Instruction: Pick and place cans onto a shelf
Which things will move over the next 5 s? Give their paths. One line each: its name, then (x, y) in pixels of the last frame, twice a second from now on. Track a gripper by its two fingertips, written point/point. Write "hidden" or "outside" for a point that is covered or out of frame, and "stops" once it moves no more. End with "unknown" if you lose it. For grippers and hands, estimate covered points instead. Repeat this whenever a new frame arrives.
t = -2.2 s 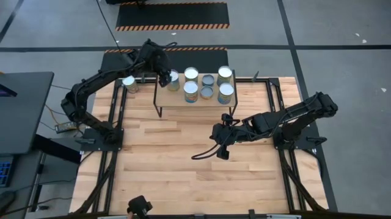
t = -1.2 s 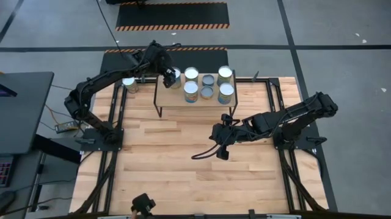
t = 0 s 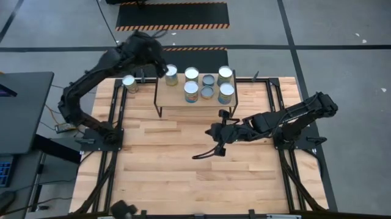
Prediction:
robot's left gripper: (159, 51)/(167, 61) (144, 54)/(153, 63) (124, 60)/(135, 66) (130, 72)/(141, 75) (128, 73)/(140, 71) (127, 80)/(136, 75) (127, 81)/(134, 74) (126, 83)/(134, 76) (126, 86)/(135, 79) (125, 90)/(135, 84) (125, 88)/(136, 84)
robot's right gripper: (206, 134)/(206, 133) (212, 95)/(212, 95) (212, 102)/(212, 102) (212, 116)/(212, 116) (213, 114)/(213, 113) (215, 113)/(215, 113) (216, 116)/(216, 116) stops

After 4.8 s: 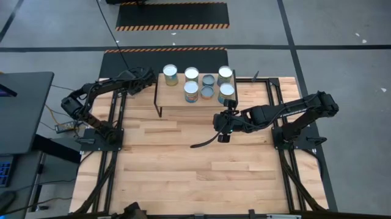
tall can with pale label: (133, 86) (134, 85) (134, 85) (134, 85) (134, 85) hidden hidden hidden hidden (136, 75) (136, 72)
robot's left gripper: (126, 89)/(136, 86) (125, 88)/(136, 85) (132, 86)/(139, 84) (132, 89)/(143, 87) (127, 87)/(140, 83) (127, 86)/(139, 81) (126, 85)/(137, 79) (124, 84)/(135, 78) (125, 83)/(135, 77) (125, 74)/(135, 68) (121, 64)/(135, 62)
robot's right gripper: (214, 118)/(214, 118) (214, 118)/(214, 118) (214, 119)/(214, 119) (214, 120)/(214, 119) (213, 121)/(213, 120) (213, 126)/(213, 125) (212, 126)/(212, 126) stops

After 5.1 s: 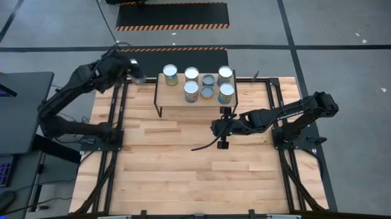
tall can with pale label: (136, 71) (156, 96) (164, 95) (172, 94) stops
robot's left gripper: (124, 66)/(137, 66) (145, 87)/(158, 92) (162, 93)/(176, 97) (161, 87)/(175, 88) (161, 86)/(175, 87) (163, 87)/(177, 89) (162, 86)/(177, 88) (161, 77)/(176, 81) (168, 81)/(175, 87) (158, 103)/(158, 105) (157, 114)/(157, 115)
robot's right gripper: (211, 128)/(211, 127) (212, 125)/(212, 125) (218, 129)/(218, 129) (221, 135)/(221, 134) (224, 138)/(224, 138) (224, 138)/(224, 138) (224, 138)/(224, 138) (223, 138)/(223, 138) (209, 129)/(209, 129) (223, 127)/(223, 126) (226, 120)/(226, 120)

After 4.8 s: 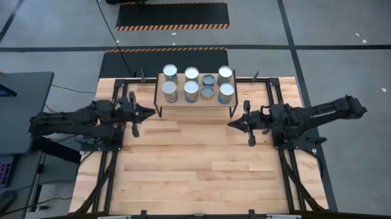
robot's left gripper: (155, 110)/(156, 112) (155, 117)/(155, 118) (151, 121)/(151, 122) (153, 124)/(153, 125) stops
robot's right gripper: (227, 125)/(227, 125) (230, 122)/(230, 122) (241, 124)/(241, 124) (243, 120)/(243, 120) (246, 112)/(246, 111) (245, 119)/(245, 119) (243, 126)/(243, 125) stops

